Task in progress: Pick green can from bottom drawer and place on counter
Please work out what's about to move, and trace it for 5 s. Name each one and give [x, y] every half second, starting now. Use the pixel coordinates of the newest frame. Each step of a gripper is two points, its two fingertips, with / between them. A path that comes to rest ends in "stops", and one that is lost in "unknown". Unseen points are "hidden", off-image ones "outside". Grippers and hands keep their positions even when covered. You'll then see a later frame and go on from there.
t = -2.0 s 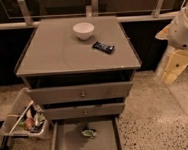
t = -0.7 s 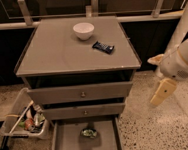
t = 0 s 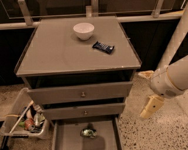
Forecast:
robot gripper: [138, 74]/[142, 118] [131, 82]/[133, 124] [123, 92]/[123, 132] [121, 97]/[116, 135] [119, 97]/[115, 135] [114, 100]/[113, 137] [112, 104]/[111, 137] [111, 104]/[111, 137] [110, 106]/[108, 138] [108, 111]/[106, 141] [107, 112]/[105, 142]

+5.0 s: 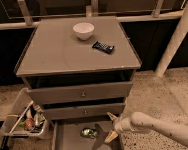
robot gripper: [107, 112]/[105, 142] [104, 116]/[102, 144] [101, 120]/[99, 147] [97, 122]/[95, 148] [96, 123]/[93, 148] [96, 123]/[92, 148] [96, 123]/[91, 147] [94, 126]/[90, 144] [91, 129]/[88, 140] stops

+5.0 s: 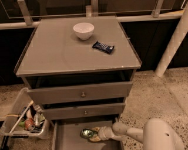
green can: [89, 134] [93, 132] [97, 130] [101, 126] [105, 121] [105, 121] [105, 119] [104, 111] [104, 102] [103, 97] [101, 93]
robot gripper: [92, 129]/[90, 139] [96, 127]/[93, 138] [100, 125]/[98, 136] [105, 121]/[102, 132] [108, 116]/[107, 128] [108, 115]/[107, 127] [108, 112]/[107, 126] [106, 104]/[107, 119] [106, 94]/[107, 110] [104, 89]/[107, 105] [103, 84]/[106, 101]

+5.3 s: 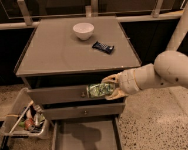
green can: [100, 90] [96, 78] [95, 73] [93, 67] [89, 54] [87, 52] [83, 47] [81, 47] [82, 47] [81, 45] [79, 40]
robot gripper: [102, 81]/[106, 98] [97, 68]/[102, 86] [96, 63]/[101, 81] [94, 57]/[99, 75] [91, 44]/[94, 62] [89, 43]/[92, 61] [85, 38]/[87, 56] [84, 39]/[84, 55] [84, 40]/[83, 54] [85, 39]/[82, 52] [83, 34]/[79, 47]

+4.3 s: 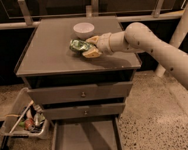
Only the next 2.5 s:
green can: [82, 47] [80, 42] [79, 40] [80, 40] [80, 40] [84, 43]
robot gripper: [85, 41]/[83, 54] [83, 36]/[80, 49] [83, 34]/[79, 47] [84, 33]/[80, 47] [83, 34]/[80, 47] [87, 28]/[80, 53]

